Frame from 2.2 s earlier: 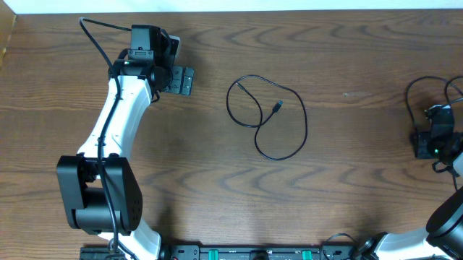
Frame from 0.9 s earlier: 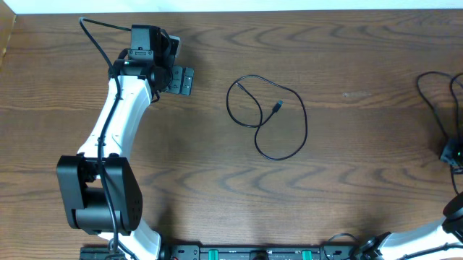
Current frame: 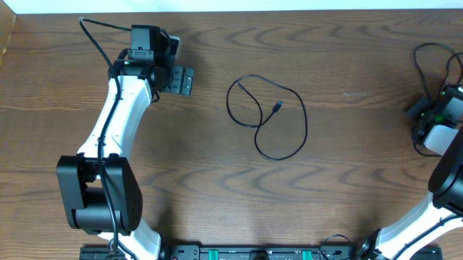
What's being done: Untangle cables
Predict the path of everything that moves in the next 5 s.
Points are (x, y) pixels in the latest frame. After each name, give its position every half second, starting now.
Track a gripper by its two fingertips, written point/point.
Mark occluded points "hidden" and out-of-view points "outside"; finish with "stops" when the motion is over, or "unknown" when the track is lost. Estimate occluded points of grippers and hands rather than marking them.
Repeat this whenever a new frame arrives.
robot's right gripper: (428, 106)/(428, 106) (445, 85)/outside (438, 83)/outside (436, 146)/outside (435, 157)/(452, 178) (443, 152)/(454, 169) (445, 160)/(445, 160) (452, 134)/(452, 134) (390, 88)/(409, 105) (313, 90)/(335, 94) (283, 100)/(306, 100)

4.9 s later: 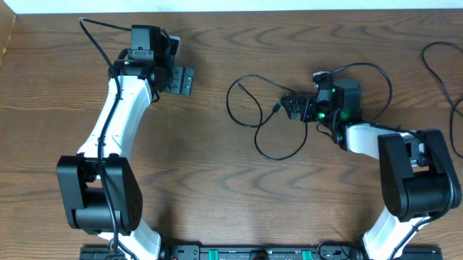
robot's right gripper: (283, 100)/(306, 100) (283, 100)/(307, 100) (283, 100)/(307, 101) (283, 102)/(307, 103) (284, 103)/(307, 104) (284, 103)/(307, 105) (284, 103)/(307, 105) (284, 103)/(307, 105) (284, 103)/(307, 105) (284, 105)/(306, 107) (299, 105)/(327, 106)

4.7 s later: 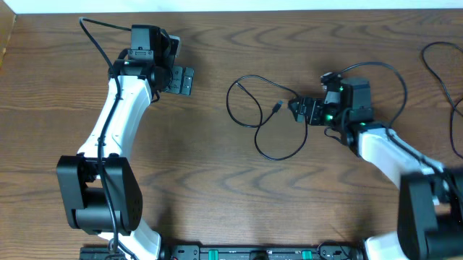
black cable with USB plug: (267, 116) (267, 116) (267, 116) (267, 116) (267, 116) (267, 116) (267, 116) (266, 114) (270, 107) (311, 87) (351, 73)
robot's right gripper: (290, 103)/(315, 105) (299, 108)/(328, 109) (278, 120)/(308, 113) (277, 121)/(307, 112) (276, 118)/(306, 109) (259, 133)/(287, 121) (238, 145)/(264, 131) (238, 134)/(263, 123) (256, 118)/(265, 116) (312, 86)/(312, 86) (376, 67)/(376, 67)

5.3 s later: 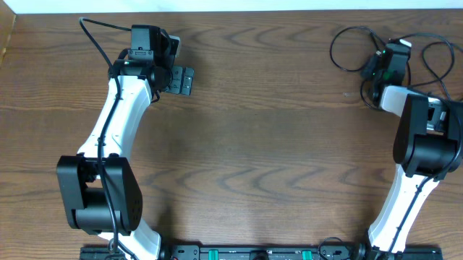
robot's left gripper: (157, 73)/(189, 80) (157, 73)/(189, 80) (157, 73)/(189, 80) (157, 73)/(189, 80) (157, 73)/(189, 80) (157, 73)/(189, 80) (157, 73)/(189, 80) (161, 65)/(193, 73) (160, 62)/(195, 73) (155, 117)/(192, 129) (157, 131)/(193, 143)
robot's right gripper: (374, 60)/(387, 65) (370, 56)/(404, 66) (382, 46)/(422, 56) (381, 49)/(421, 60) stops

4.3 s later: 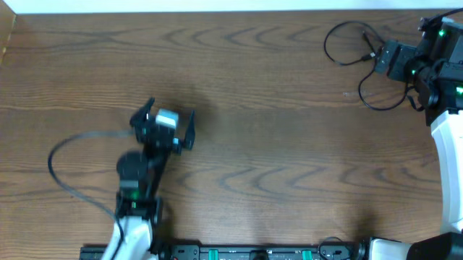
robot's left gripper: (155, 100)/(192, 113) (155, 127)/(192, 139) (156, 138)/(192, 150) (142, 150)/(178, 151) (137, 147)/(175, 147) stops
robot's right gripper: (381, 50)/(420, 60) (381, 50)/(420, 60) (381, 50)/(420, 60) (381, 50)/(420, 60) (381, 50)/(420, 60) (381, 50)/(420, 60) (381, 50)/(420, 60) (381, 50)/(420, 60) (381, 51)/(420, 61) (375, 74)/(414, 84) (365, 99)/(402, 103)

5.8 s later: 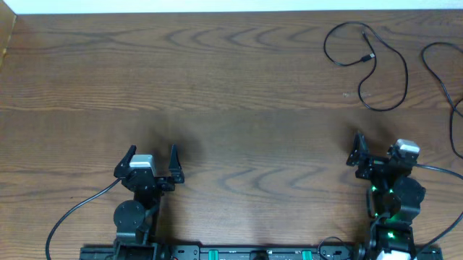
robot's right gripper: (358, 136)/(393, 144) (365, 142)/(404, 149) stops

